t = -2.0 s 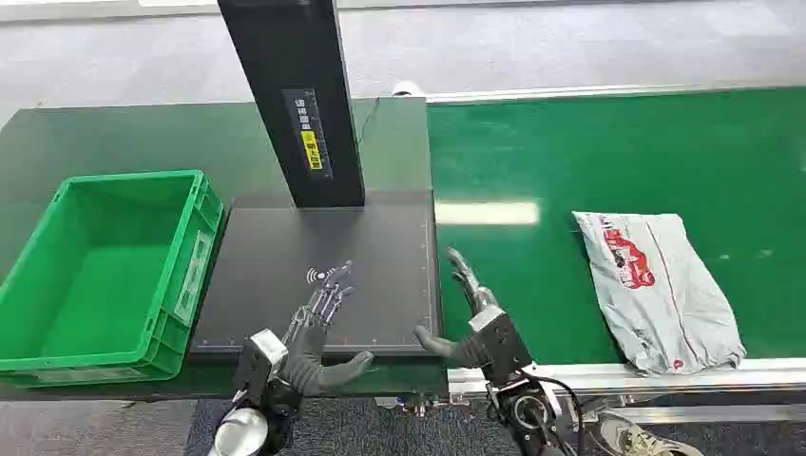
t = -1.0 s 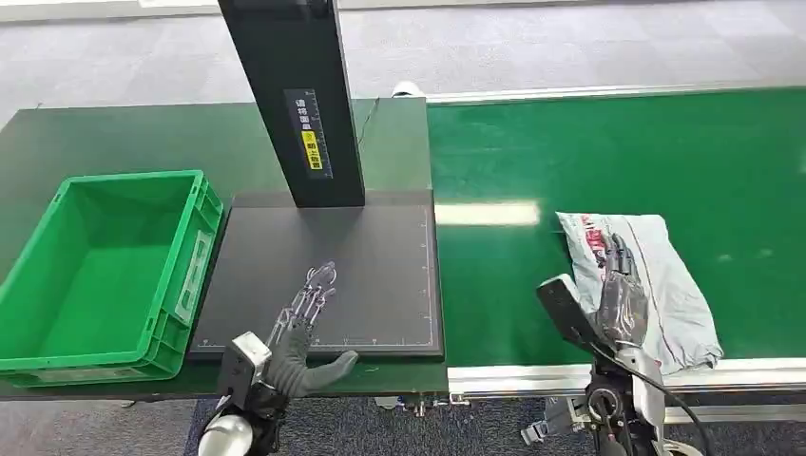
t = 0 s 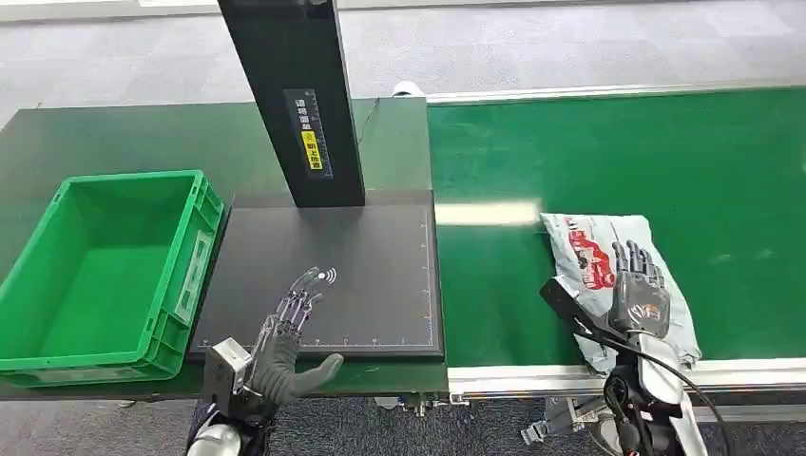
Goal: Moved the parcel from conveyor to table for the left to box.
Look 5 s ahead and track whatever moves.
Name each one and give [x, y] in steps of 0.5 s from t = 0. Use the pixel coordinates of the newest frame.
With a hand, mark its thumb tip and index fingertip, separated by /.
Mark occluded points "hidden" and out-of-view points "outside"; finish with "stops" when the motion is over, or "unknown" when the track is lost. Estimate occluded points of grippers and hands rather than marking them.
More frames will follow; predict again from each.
white mailer parcel with red print: [621, 295] [611, 295] [601, 292] [591, 266] [568, 244] [505, 239] [434, 252] [391, 265] [378, 270] [374, 275] [375, 280]
left robot hand: [340, 358]/[319, 268] [340, 354]/[316, 267] [340, 353]/[315, 266] [331, 358]/[304, 272] [326, 359]/[296, 272] [336, 355]/[311, 264] [369, 347]/[354, 254] [393, 344]/[385, 248] [402, 346]/[397, 248] [405, 345]/[399, 249] [408, 351]/[404, 251]
right robot hand: [574, 306]/[616, 243] [582, 322]/[597, 290] [583, 326]/[596, 300] [581, 294]/[598, 269] [579, 272]/[594, 247] [525, 265]/[536, 233] [434, 274]/[443, 241] [381, 296]/[389, 262] [368, 308]/[373, 274] [365, 311]/[356, 264] [364, 313]/[347, 264]

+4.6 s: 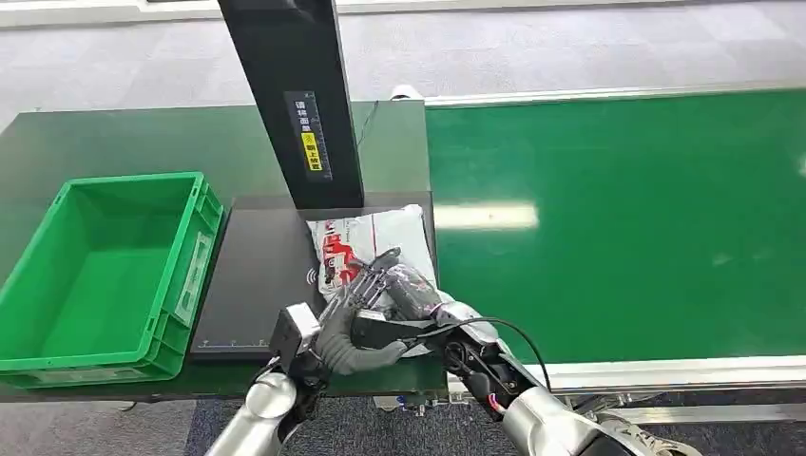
white mailer parcel with red print: [374, 276] [375, 280] [375, 285] [375, 288] [377, 290] [379, 291] [381, 292] [384, 294] [383, 297] [374, 295] [342, 284]
white mailer parcel with red print: hidden hidden hidden hidden [804, 208] [802, 213] [799, 218] [796, 223] [793, 230] [790, 236] [788, 241]
left robot hand: [405, 345]/[399, 249] [409, 352]/[405, 252] [412, 359]/[411, 254] [414, 360]/[407, 257] [394, 348]/[381, 252] [375, 322]/[348, 230] [367, 315]/[352, 236] [362, 314]/[366, 251] [357, 312]/[375, 258] [339, 303]/[356, 268] [299, 303]/[303, 254]
right robot hand: [365, 311]/[353, 261] [363, 314]/[346, 265] [362, 317]/[339, 269] [375, 306]/[367, 234] [391, 284]/[422, 197] [423, 304]/[460, 209] [435, 311]/[467, 216] [441, 312]/[468, 219] [438, 313]/[464, 221] [440, 316]/[468, 225] [445, 319]/[474, 229]

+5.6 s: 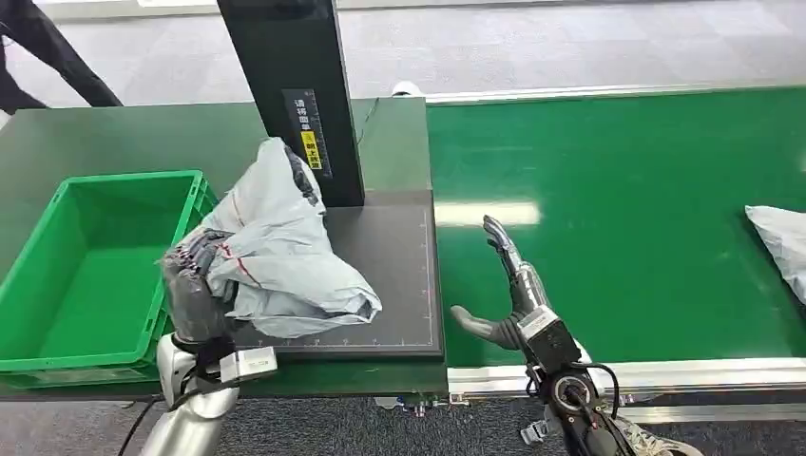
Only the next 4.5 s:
white mailer parcel with red print: [276, 248] [210, 240] [114, 265] [47, 313] [74, 308] [103, 293] [124, 282] [127, 287] [129, 293] [131, 296]
white mailer parcel with red print: [785, 247] [782, 253] [779, 260] [777, 269] [776, 276] [773, 280] [768, 282] [762, 283] [756, 284] [752, 285]
left robot hand: [230, 292]/[219, 237] [164, 296]/[143, 235] [64, 322]/[45, 268] [4, 362]/[0, 318] [43, 335]/[14, 308] [73, 310]/[42, 280] [92, 293]/[67, 257] outside outside outside
right robot hand: [453, 309]/[485, 219] [453, 313]/[485, 224] [458, 324]/[492, 235] [463, 332]/[498, 242] [465, 333]/[499, 244] [466, 334]/[499, 245] [466, 335]/[499, 246] [467, 334]/[503, 247] stops

